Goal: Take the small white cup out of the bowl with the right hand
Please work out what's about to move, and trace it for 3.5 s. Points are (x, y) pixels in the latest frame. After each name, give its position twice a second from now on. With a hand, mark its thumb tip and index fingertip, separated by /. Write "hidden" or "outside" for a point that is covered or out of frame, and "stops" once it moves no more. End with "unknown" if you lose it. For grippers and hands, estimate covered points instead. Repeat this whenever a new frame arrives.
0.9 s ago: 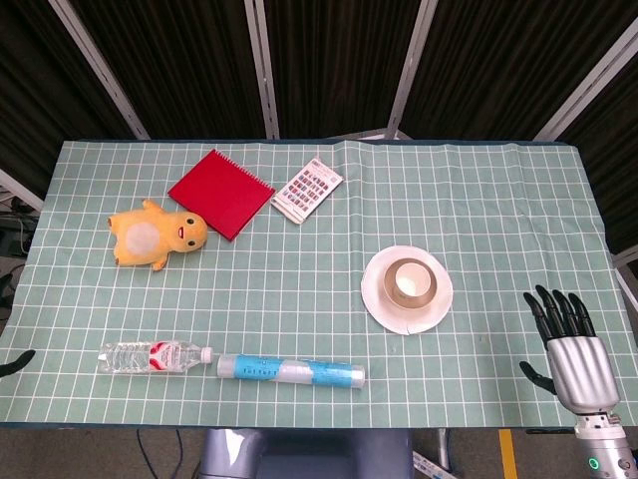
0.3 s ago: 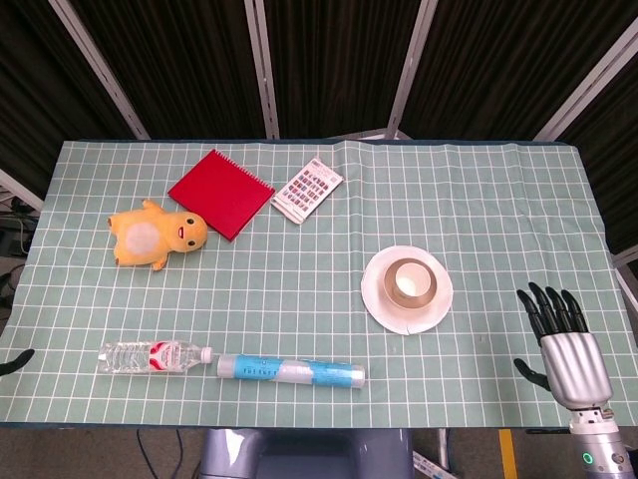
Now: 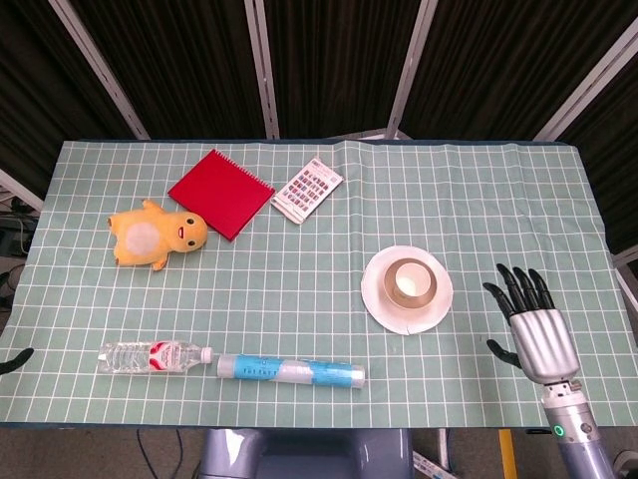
small white cup: (412, 280) (412, 280) (412, 280) (412, 280) (410, 279) (463, 258) (514, 272) (504, 282)
right robot hand: (489, 342)/(485, 285) (449, 312)/(451, 293) (433, 302)/(432, 278) (426, 298)/(424, 280) (421, 293)/(420, 286) (472, 277)/(472, 271) (522, 287)/(522, 281) (512, 297)/(512, 291)

